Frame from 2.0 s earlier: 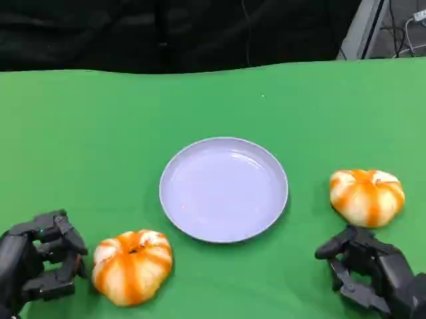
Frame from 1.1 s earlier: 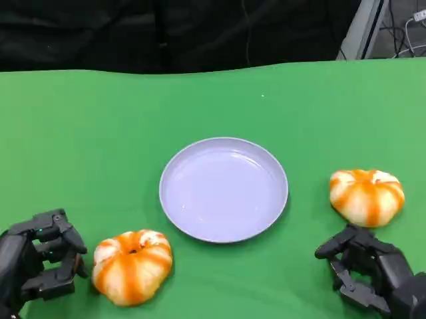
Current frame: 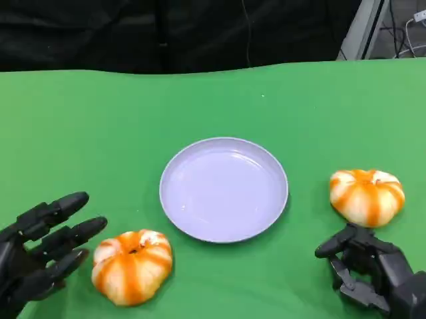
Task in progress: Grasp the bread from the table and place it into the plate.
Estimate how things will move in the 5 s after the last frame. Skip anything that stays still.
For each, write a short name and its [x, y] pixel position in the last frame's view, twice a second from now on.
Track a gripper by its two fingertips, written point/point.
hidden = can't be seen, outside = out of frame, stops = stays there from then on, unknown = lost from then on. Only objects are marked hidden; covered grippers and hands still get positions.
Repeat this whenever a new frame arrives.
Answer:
orange striped bread bun: [132, 267] [132, 267] [132, 267] [133, 267] [134, 267] [133, 266] [132, 268] [131, 268] [130, 263] [129, 254] [128, 244]
left gripper: [87, 252]/[87, 195] [118, 304]/[135, 213] [122, 312]/[140, 225] [131, 312]/[149, 234] [138, 309]/[156, 239] [138, 305]/[157, 240] [130, 306]/[157, 243] [128, 303]/[158, 244] [132, 293]/[154, 240] [135, 282]/[151, 234] [133, 271]/[150, 224]

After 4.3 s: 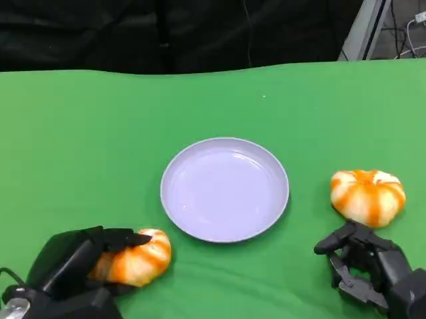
orange striped bread bun: [130, 259] [129, 248] [128, 238] [126, 228] [139, 209] [155, 195] [178, 192] [207, 181] [217, 185] [213, 191] [207, 196]
left gripper: [135, 286]/[151, 238] [134, 275]/[150, 228] [132, 265]/[149, 218] [130, 255]/[148, 208] [142, 236]/[161, 190] [157, 222]/[177, 176] [180, 218]/[199, 174] [209, 206]/[227, 163] [216, 207]/[235, 166] [221, 201]/[236, 151] [226, 192]/[237, 130]
right gripper: [330, 254]/[315, 251] [329, 254]/[314, 250] [329, 254]/[314, 250] [328, 254]/[313, 250] [326, 253]/[311, 249] [324, 253]/[310, 249] [324, 252]/[309, 248] [321, 252]/[306, 248] stops

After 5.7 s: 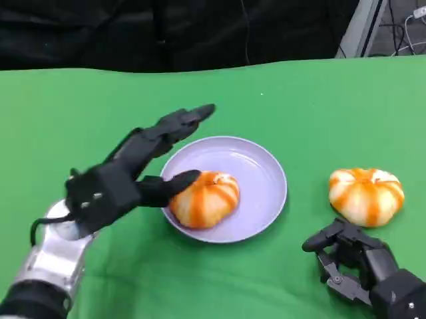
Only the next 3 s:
left gripper: [200, 173]/[214, 107] [130, 195]/[156, 125] [97, 235]/[122, 167] [83, 244]/[97, 184] [91, 239]/[93, 194] [81, 242]/[89, 217] [71, 245]/[85, 239]

